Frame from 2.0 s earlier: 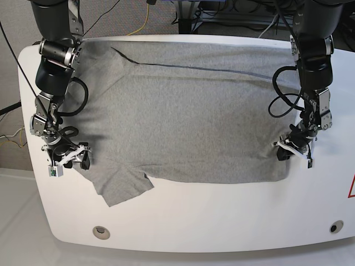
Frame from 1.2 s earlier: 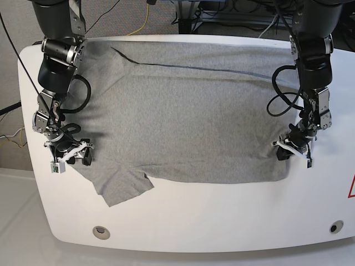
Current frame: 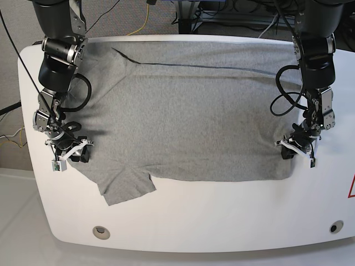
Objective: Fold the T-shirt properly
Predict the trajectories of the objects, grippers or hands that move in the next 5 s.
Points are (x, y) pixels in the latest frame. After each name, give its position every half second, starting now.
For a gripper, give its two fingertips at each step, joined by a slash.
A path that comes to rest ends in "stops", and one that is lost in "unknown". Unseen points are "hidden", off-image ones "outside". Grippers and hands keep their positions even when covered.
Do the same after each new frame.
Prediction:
robot's right gripper: (86, 163)/(79, 162) (86, 164)/(78, 164) (88, 167)/(75, 166) (87, 162)/(74, 161) (89, 162)/(76, 161) (95, 159)/(82, 158) (96, 157)/(83, 156) (96, 158)/(82, 157) (86, 161)/(72, 160) (85, 165)/(72, 164) (87, 163)/(73, 162)

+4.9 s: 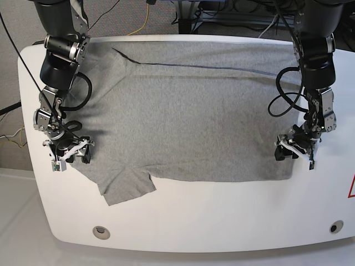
robot's right gripper: (87, 163)/(73, 163) (85, 161)/(71, 161) (84, 160)/(73, 159) (79, 159)/(79, 159) (76, 166)/(74, 166) (77, 172)/(68, 172) (77, 176)/(67, 176) (81, 172)/(72, 171) (84, 170)/(73, 170) stops

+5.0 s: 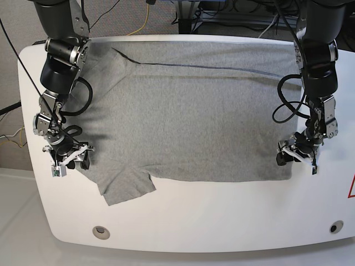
robot's left gripper: (296, 163)/(281, 165) (292, 162)/(279, 164) (291, 162)/(279, 164) (291, 165)/(279, 166) (288, 162)/(281, 163) (292, 162)/(276, 164) (294, 163)/(276, 166) (295, 173)/(280, 175) (293, 170)/(283, 171) (295, 169)/(282, 171) (310, 170)/(294, 174)

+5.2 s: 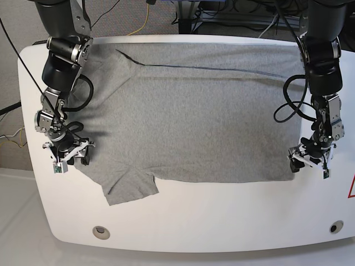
robot's left gripper: (311, 169)/(296, 173) (305, 168)/(290, 171) (292, 161)/(278, 164) (293, 161)/(278, 164) (292, 161)/(277, 163) (297, 174)/(281, 174) (300, 174)/(284, 175) (315, 176)/(299, 178) (311, 168)/(289, 171) (300, 169)/(279, 172) (292, 172)/(270, 174)
robot's right gripper: (86, 165)/(74, 165) (87, 168)/(74, 168) (100, 156)/(87, 156) (100, 156)/(87, 155) (99, 157)/(86, 156) (90, 163)/(76, 164) (89, 165)/(76, 166) (89, 165)/(76, 166) (89, 164)/(76, 165) stops

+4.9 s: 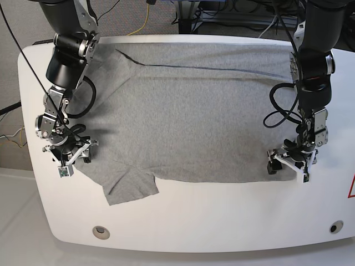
robot's left gripper: (293, 171)/(272, 174) (282, 174)/(261, 176) (272, 172)/(271, 172) (273, 171)/(271, 171) (276, 169)/(275, 169) stops
robot's right gripper: (88, 162)/(75, 163) (85, 162)/(72, 163) (86, 158)/(73, 159) (83, 161)/(69, 161) (71, 172)/(52, 172) (81, 176)/(57, 176) (91, 175)/(68, 173) (87, 178)/(64, 175) (88, 169)/(65, 167) (93, 163)/(71, 161) (94, 162)/(72, 160)

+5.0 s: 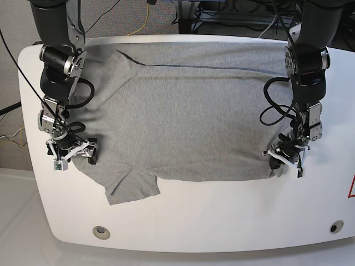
robot's left gripper: (276, 166)/(275, 167) (276, 166)/(275, 167) (276, 166)/(275, 167) (276, 166)/(275, 167) (276, 166)/(275, 167) (276, 166)/(275, 166) (276, 164)/(274, 164) (276, 167)/(274, 167) (275, 164)/(273, 164) (276, 169)/(275, 169) (281, 185)/(280, 185)
robot's right gripper: (94, 162)/(72, 160) (100, 163)/(78, 161) (104, 163)/(82, 161) (100, 162)/(86, 160) (96, 160)/(95, 160) (96, 160)/(95, 160) (93, 160)/(92, 160) (87, 158)/(86, 158) (81, 162)/(80, 162) (81, 162)/(80, 162) (78, 168)/(77, 169)

